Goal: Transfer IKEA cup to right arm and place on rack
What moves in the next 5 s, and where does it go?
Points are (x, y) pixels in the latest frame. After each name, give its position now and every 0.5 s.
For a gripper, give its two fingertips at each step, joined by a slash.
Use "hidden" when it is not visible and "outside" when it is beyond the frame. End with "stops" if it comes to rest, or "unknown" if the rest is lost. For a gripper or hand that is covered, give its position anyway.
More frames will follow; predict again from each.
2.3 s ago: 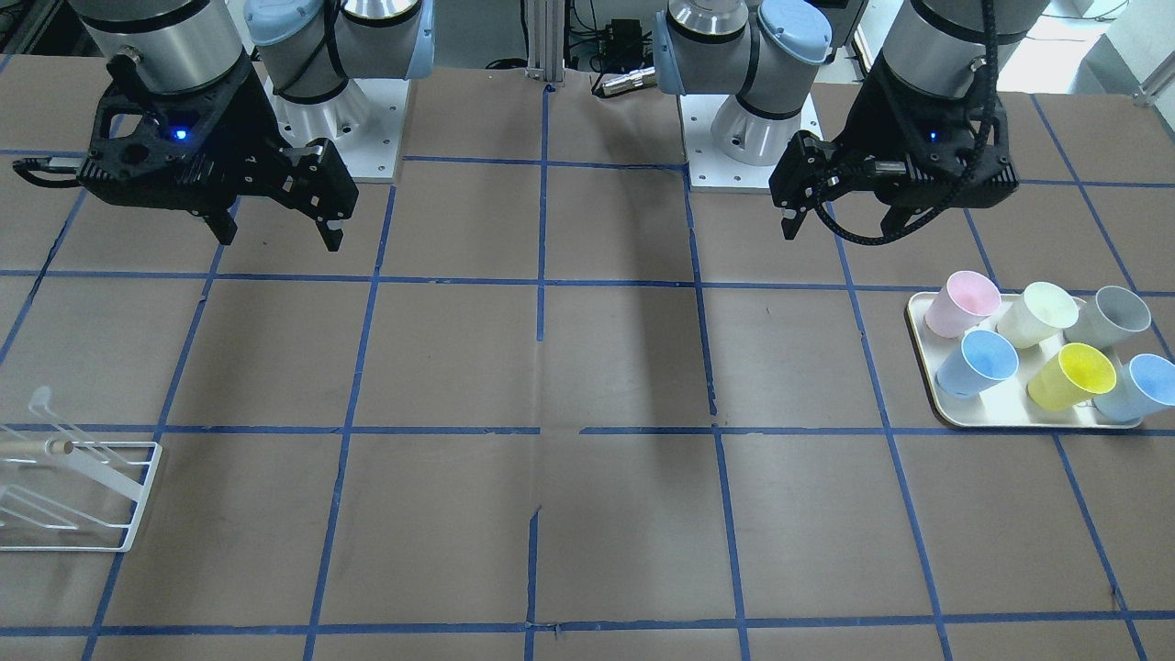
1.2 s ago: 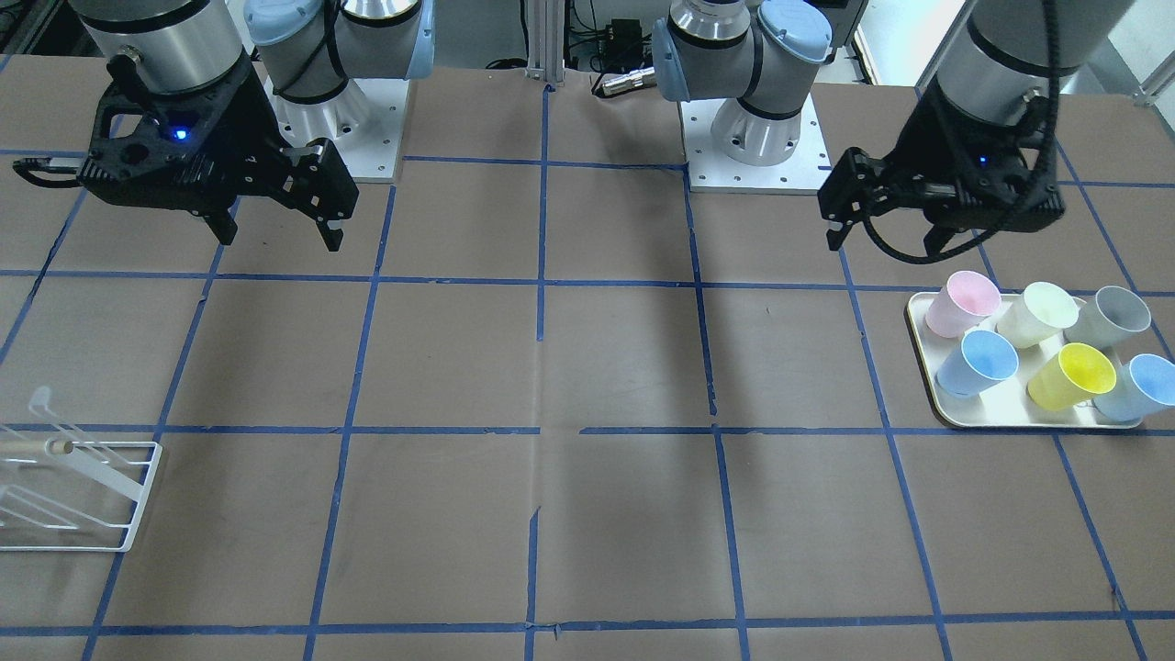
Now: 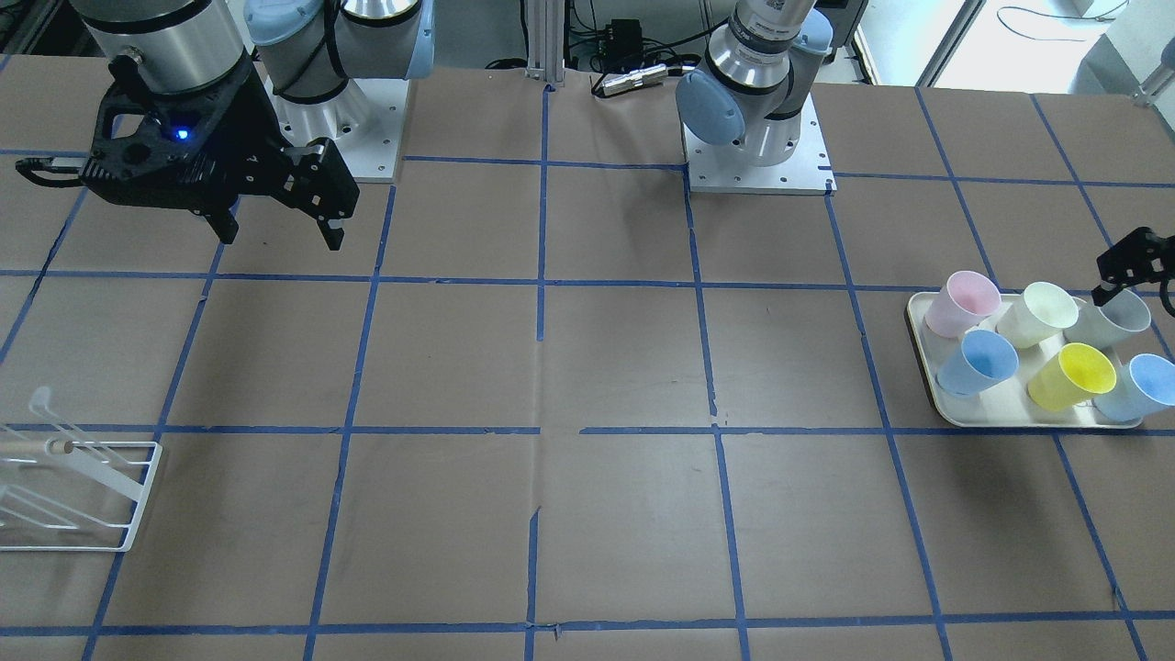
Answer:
light blue cup: (1138, 387) (1138, 387) (1138, 387) (1138, 387) (1138, 387) (1138, 387) (1138, 387) (1146, 380) (1155, 373) (1105, 343) (1056, 314)
robot's left gripper: (1173, 314)/(1097, 300) outside/(1157, 324) outside outside/(1168, 381) outside/(1162, 391) outside/(1156, 395) outside/(1161, 398) (1173, 395)/(1172, 395) outside outside (1146, 326)/(1144, 325)

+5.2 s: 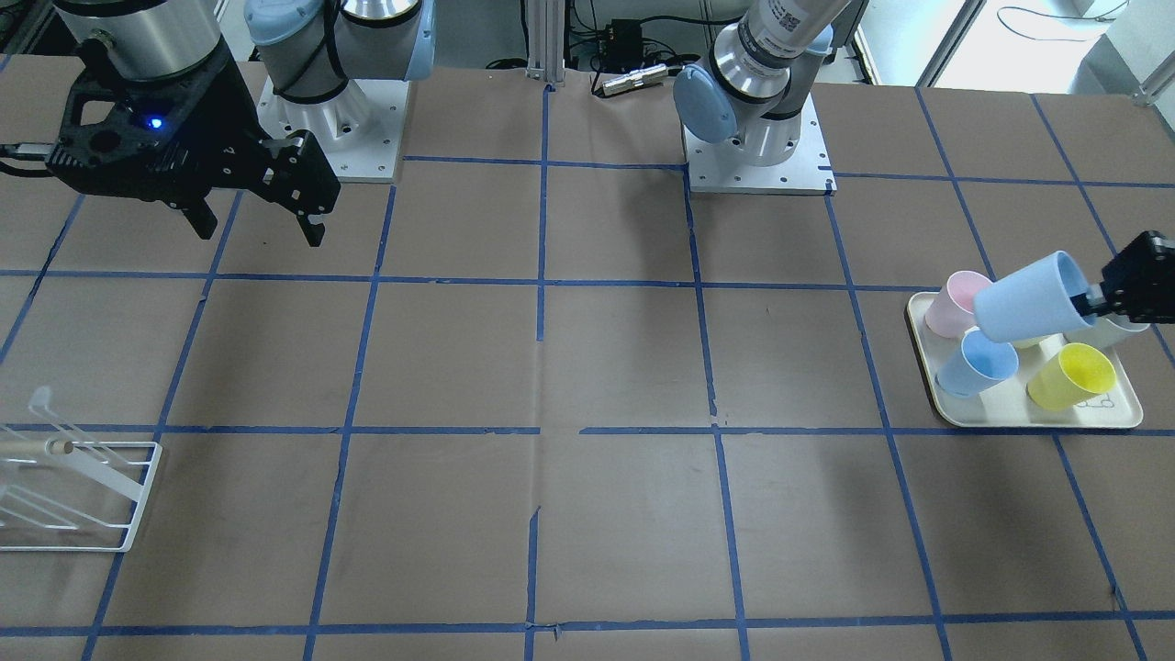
light blue cup: (1032, 299) (853, 262) (680, 225) (589, 191) (499, 156) (449, 130) (428, 111) (409, 93) (406, 89) stops
robot's left gripper: (1064, 314)/(1063, 313) (868, 286)/(867, 285) (703, 248)/(703, 247) (587, 204)/(586, 202) (497, 181)/(497, 178) (463, 163)/(463, 161) (436, 138)/(436, 136) (431, 133)/(431, 130) (427, 131)/(427, 128) (424, 126)/(424, 124) (423, 129)/(423, 111)
robot's right gripper: (313, 238)/(215, 231) (269, 238)/(172, 231) (218, 223)/(141, 216) (212, 179)/(178, 180) (244, 127)/(245, 130) (271, 97)/(292, 104) (323, 95)/(345, 105) (338, 95)/(357, 105) (366, 87)/(377, 99) (372, 83)/(381, 98) (379, 82)/(385, 95)

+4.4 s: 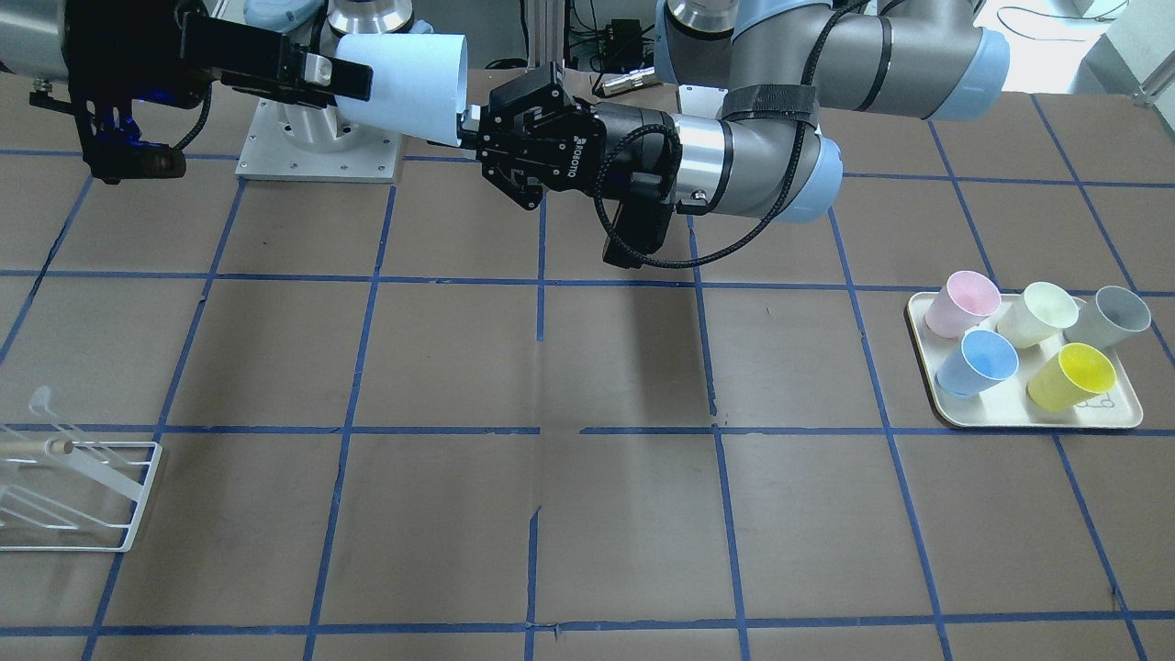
light blue cup: (404, 86) (401, 84) (390, 88) (374, 96) (306, 154) (214, 233) (132, 303) (87, 338) (42, 374) (34, 391) (40, 402)
robot's left gripper: (424, 127)/(424, 124) (423, 125)/(423, 120) (438, 154)/(441, 78) (493, 174)/(495, 89) (577, 215)/(556, 149) (702, 290)/(644, 263) (832, 295)/(753, 289) (834, 270)/(744, 267) (835, 258)/(744, 257) (857, 244)/(764, 241) (868, 234)/(778, 227)
robot's right gripper: (371, 84)/(380, 98) (379, 83)/(385, 95) (376, 82)/(382, 95) (353, 88)/(360, 103) (322, 142)/(308, 157) (236, 234)/(196, 236) (129, 304)/(71, 294) (55, 354)/outside (17, 368)/outside (32, 384)/outside (44, 398)/outside

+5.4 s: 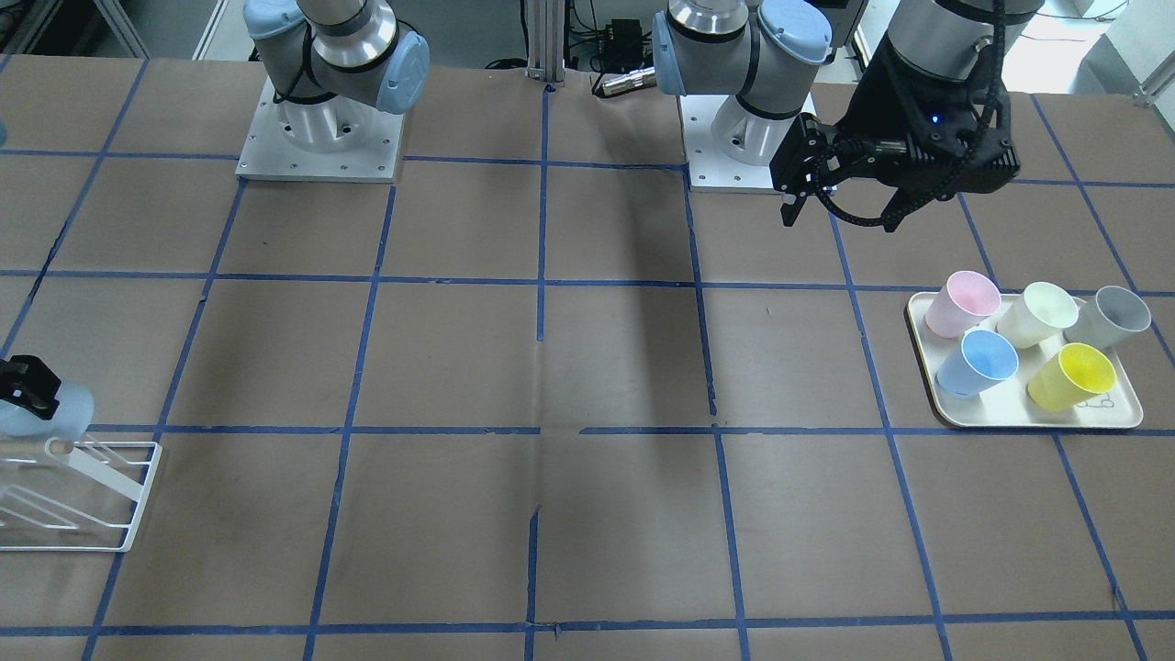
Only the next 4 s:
robot's right gripper: (48, 409)/outside (55, 409)/outside (39, 373)/outside (31, 274)/outside (73, 217)/outside (231, 238)/(128, 233) (320, 251)/(219, 247) stops

